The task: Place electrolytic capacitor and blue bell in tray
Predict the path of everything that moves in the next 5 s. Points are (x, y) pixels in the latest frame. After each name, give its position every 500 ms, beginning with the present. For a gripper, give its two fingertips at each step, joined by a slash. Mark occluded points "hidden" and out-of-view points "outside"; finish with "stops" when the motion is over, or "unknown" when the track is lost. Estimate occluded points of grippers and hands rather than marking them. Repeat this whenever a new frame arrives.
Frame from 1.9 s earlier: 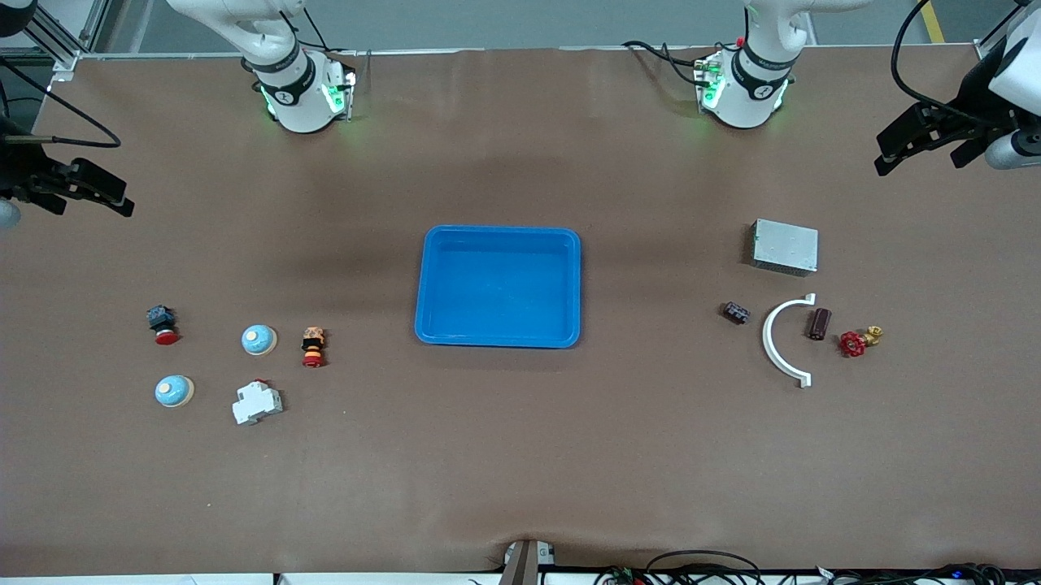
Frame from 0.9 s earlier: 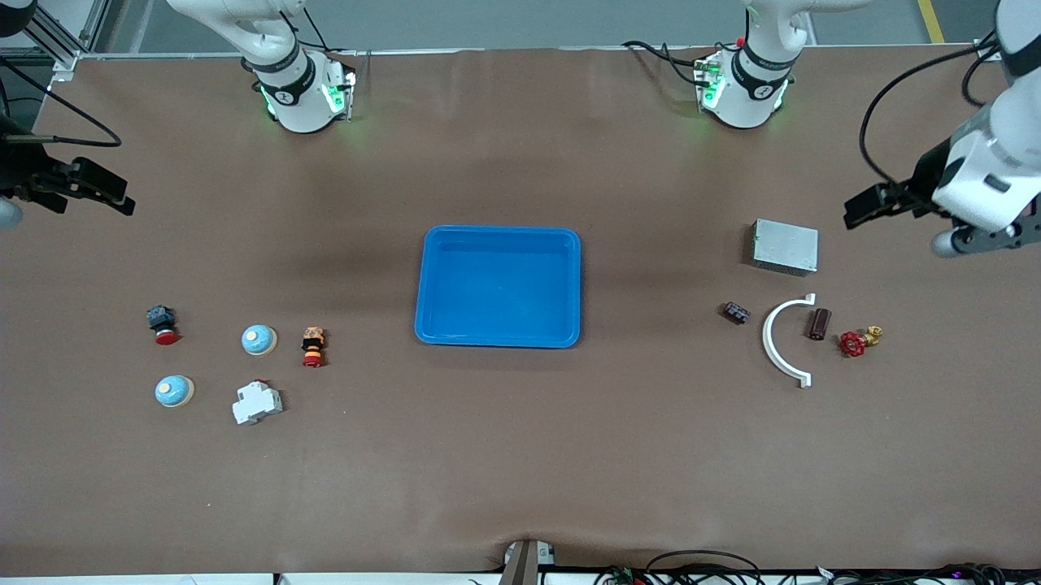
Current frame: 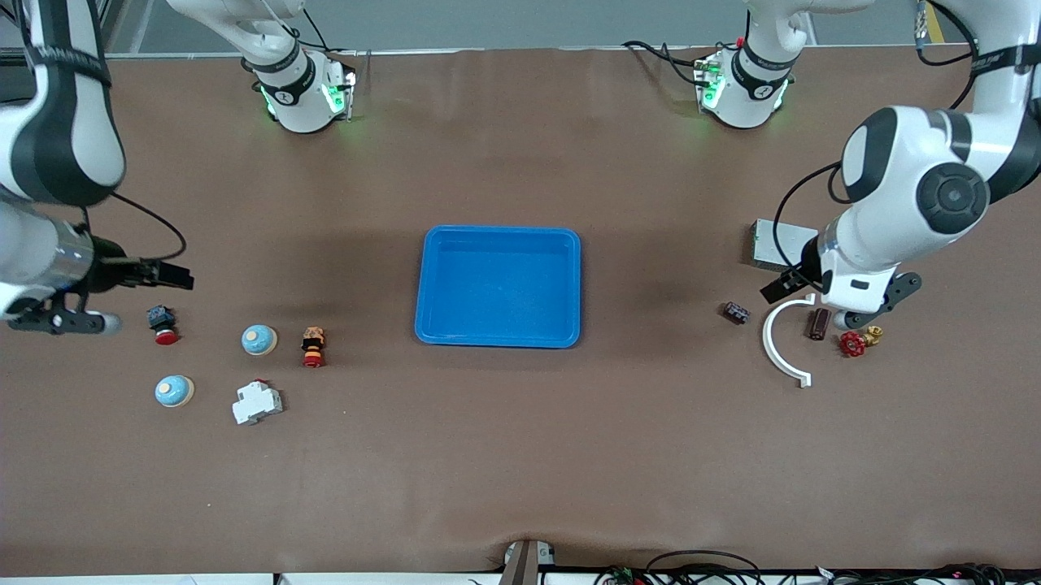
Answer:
blue bell: (259, 340) (259, 340) (259, 340) (259, 340) (259, 340) (259, 340) (267, 327) (303, 311) (384, 292) (427, 280) (452, 270)
black electrolytic capacitor: (735, 312) (735, 312) (735, 312) (727, 312) (706, 312) (686, 312) (621, 297) (573, 284) (557, 272) stops
robot's left gripper: (768, 294)/(808, 267) (748, 316)/(775, 285) (738, 330)/(756, 300) (736, 325)/(746, 309) (737, 325)/(744, 313) (689, 323)/(695, 309) (611, 312)/(616, 298) (566, 286)/(570, 272) (554, 275)/(558, 261) (552, 290)/(562, 252) (610, 316)/(620, 273)
robot's right gripper: (139, 283)/(191, 285) (173, 346)/(220, 340) (204, 361)/(248, 350) (225, 352)/(265, 341) (236, 342)/(275, 332) (244, 344)/(271, 334) (236, 334)/(264, 325) (292, 301)/(325, 301) (374, 281)/(405, 288) (415, 272)/(445, 279) (438, 262)/(467, 267)

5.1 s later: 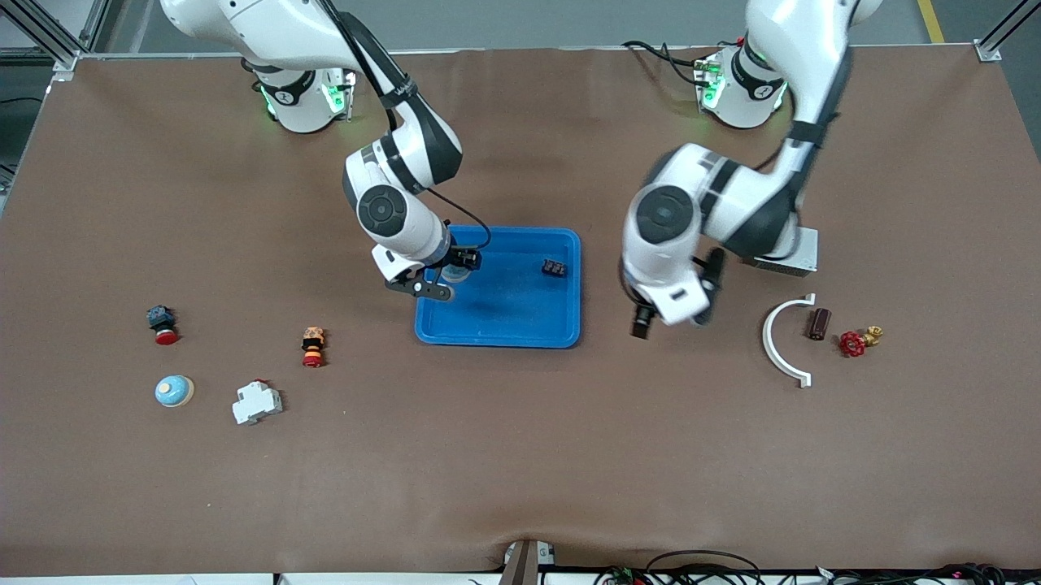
dark brown electrolytic capacitor: (818, 323) (818, 323) hidden (818, 323) (815, 323) (813, 321) (810, 319) (791, 316) (708, 315) (624, 321) (589, 323)
robot's left gripper: (640, 326)/(652, 282) (733, 344)/(757, 304) (787, 337)/(827, 312) (811, 332)/(850, 323) (804, 330)/(837, 328) (811, 327)/(827, 327) (835, 336)/(852, 335) (791, 324)/(808, 322) (710, 320)/(725, 314) (622, 322)/(634, 313) (562, 326)/(572, 316)
robot's right gripper: (443, 260)/(471, 265) (448, 257)/(476, 262) (448, 258)/(475, 263) (443, 255)/(480, 262) (383, 237)/(428, 241) (187, 285)/(242, 272) (112, 355)/(163, 329) (119, 401)/(164, 372) (130, 406)/(172, 376) (143, 401)/(182, 373) (149, 402)/(188, 374)

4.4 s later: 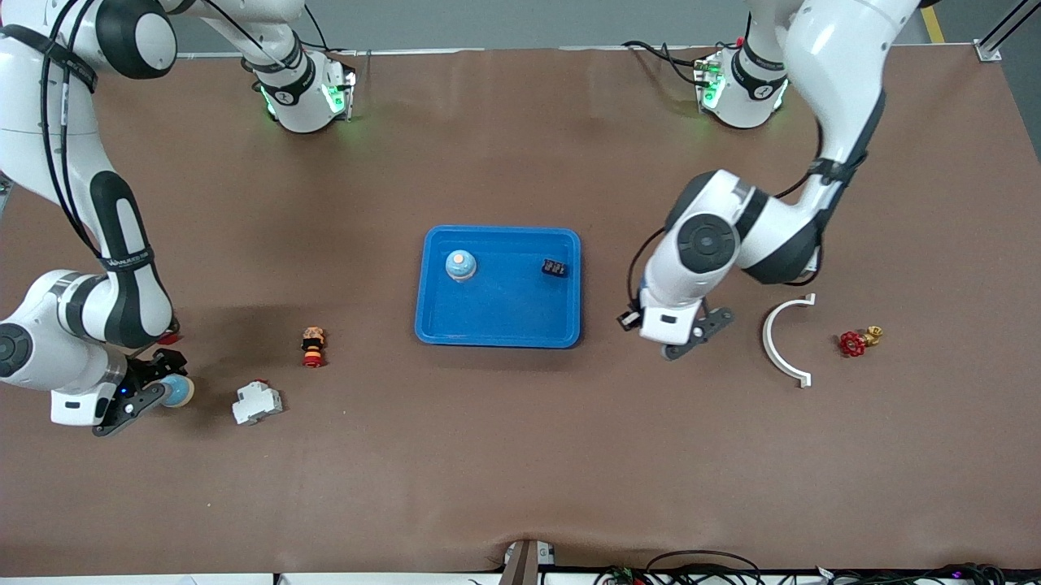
blue bell: (174, 390) (174, 390) (174, 390) (205, 382) (261, 367) (318, 352) (397, 350) (433, 338) (440, 325) (444, 316) (447, 310)
dark brown electrolytic capacitor: (631, 320) (596, 323) (561, 325) (546, 327) stops
robot's left gripper: (637, 321)/(650, 313) (572, 325)/(582, 315) (550, 330)/(559, 320) (545, 327)/(554, 317) (536, 340)/(561, 312) (582, 359)/(620, 330) (706, 352)/(758, 330) (852, 320)/(912, 298) (919, 270)/(984, 250) (931, 228)/(1003, 217) (912, 198)/(984, 191)
robot's right gripper: (140, 402)/(181, 373) (148, 401)/(188, 373) (153, 404)/(191, 376) (163, 402)/(189, 382) (187, 373)/(217, 357) (299, 351)/(332, 345) (387, 351)/(417, 350) (424, 334)/(454, 333) (426, 322)/(455, 321) (432, 307)/(462, 306) (432, 301)/(461, 301)

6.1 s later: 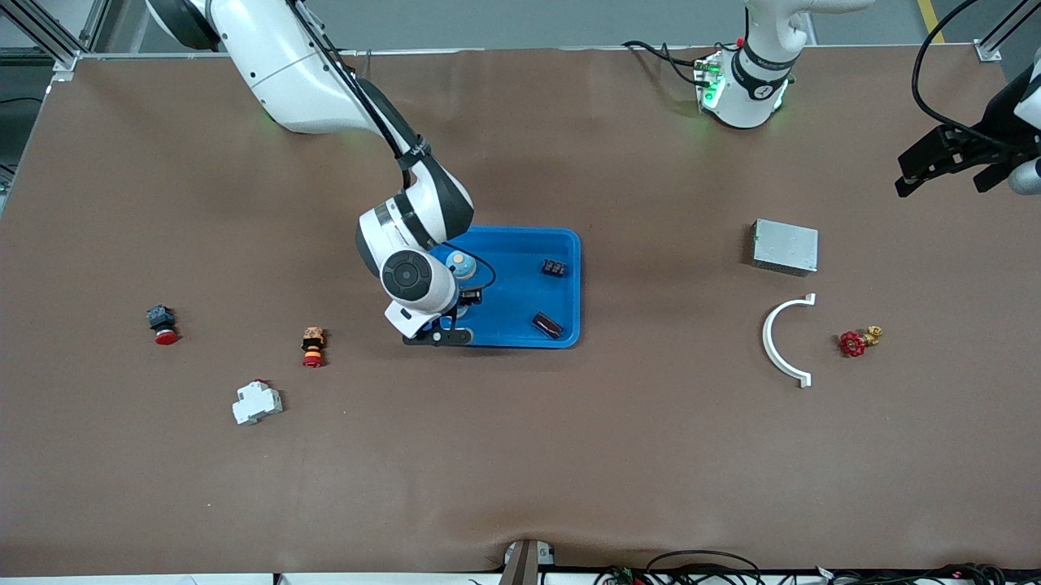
robot's right gripper: (440, 302)/(469, 300) (437, 303)/(467, 302) (424, 292)/(467, 290) (372, 255)/(421, 255) (244, 222)/(301, 221) (121, 245)/(179, 244) (64, 251)/(126, 253) (62, 255)/(125, 257) (56, 247)/(119, 249) (43, 242)/(108, 244) (35, 239)/(100, 243)

